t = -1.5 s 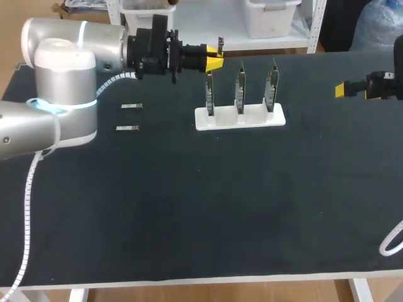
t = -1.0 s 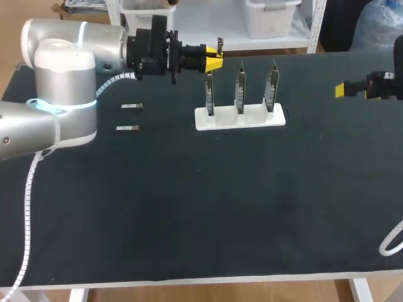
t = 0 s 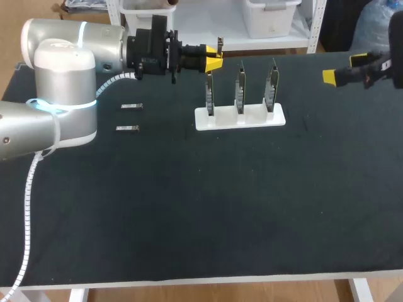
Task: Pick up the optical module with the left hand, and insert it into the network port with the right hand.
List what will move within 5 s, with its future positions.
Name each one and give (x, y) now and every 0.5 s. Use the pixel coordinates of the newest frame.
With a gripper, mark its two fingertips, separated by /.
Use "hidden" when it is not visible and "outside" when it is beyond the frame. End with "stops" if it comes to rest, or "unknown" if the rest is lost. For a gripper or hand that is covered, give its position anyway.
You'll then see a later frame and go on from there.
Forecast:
robot's right gripper: (326, 76)/(351, 62) (314, 81)/(335, 59) (297, 79)/(315, 55) (299, 79)/(313, 56) (302, 78)/(312, 57) (289, 77)/(293, 51) (268, 65)/(268, 39) (254, 68)/(252, 41) (247, 63)/(244, 37) (245, 60)/(241, 33) (228, 55)/(219, 25)

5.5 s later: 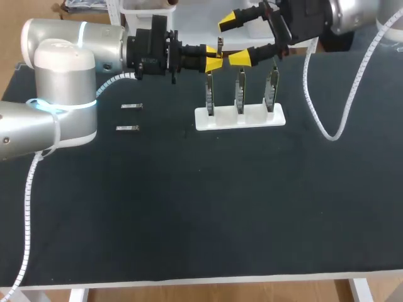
robot's right gripper: (229, 58)/(220, 28) (229, 63)/(220, 33) (229, 63)/(219, 33) (229, 63)/(219, 33) (229, 63)/(219, 33) (226, 54)/(221, 41) (226, 54)/(221, 41) (229, 63)/(219, 33) (221, 56)/(211, 26) (222, 50)/(212, 22) (221, 55)/(210, 28)

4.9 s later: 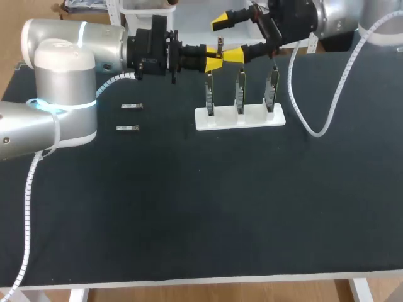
robot's left gripper: (221, 57)/(221, 61) (221, 57)/(221, 61) (221, 57)/(221, 61) (221, 57)/(221, 61) (221, 57)/(221, 61) (221, 57)/(221, 61) (221, 57)/(221, 61) (221, 57)/(221, 61) (221, 57)/(221, 61) (221, 57)/(221, 61) (221, 48)/(221, 70)
robot's right gripper: (223, 54)/(212, 27) (218, 56)/(208, 29) (219, 55)/(209, 29) (218, 55)/(207, 29) (218, 54)/(207, 28) (218, 54)/(207, 28) (218, 54)/(207, 28) (218, 54)/(207, 28) (214, 45)/(210, 36) stops

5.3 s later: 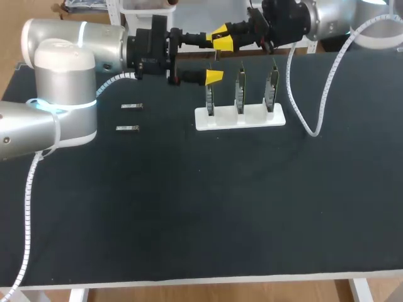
robot's left gripper: (221, 45)/(222, 73) (214, 44)/(213, 68) (204, 55)/(203, 81) (203, 58)/(204, 85) (198, 49)/(200, 76) (194, 42)/(195, 67) (194, 44)/(196, 70) (192, 42)/(194, 68) stops

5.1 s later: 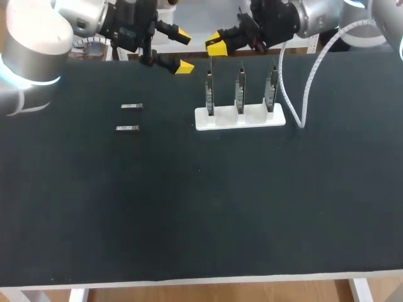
robot's right gripper: (207, 49)/(205, 46) (207, 54)/(206, 51) (206, 57)/(205, 53) (207, 56)/(205, 53) (207, 55)/(206, 52) (206, 53)/(205, 50) (205, 53)/(203, 50) (203, 55)/(202, 52) stops

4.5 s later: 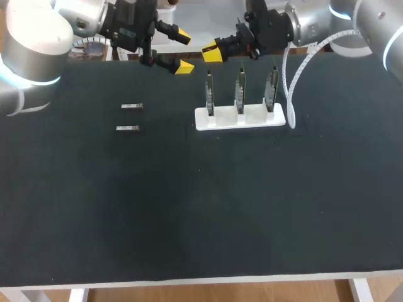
small silver optical module: (210, 60) (208, 60) (208, 62) (208, 64) (208, 65) (209, 71) (209, 74) (209, 75) (209, 75) stops
robot's right gripper: (204, 56)/(202, 53) (201, 55)/(200, 52) (201, 57)/(200, 53) (202, 59)/(201, 56) (201, 61)/(200, 58) (203, 66)/(198, 54) (205, 66)/(197, 46) (205, 63)/(199, 48) (202, 56)/(202, 55) (206, 62)/(206, 62) (205, 64)/(205, 64)

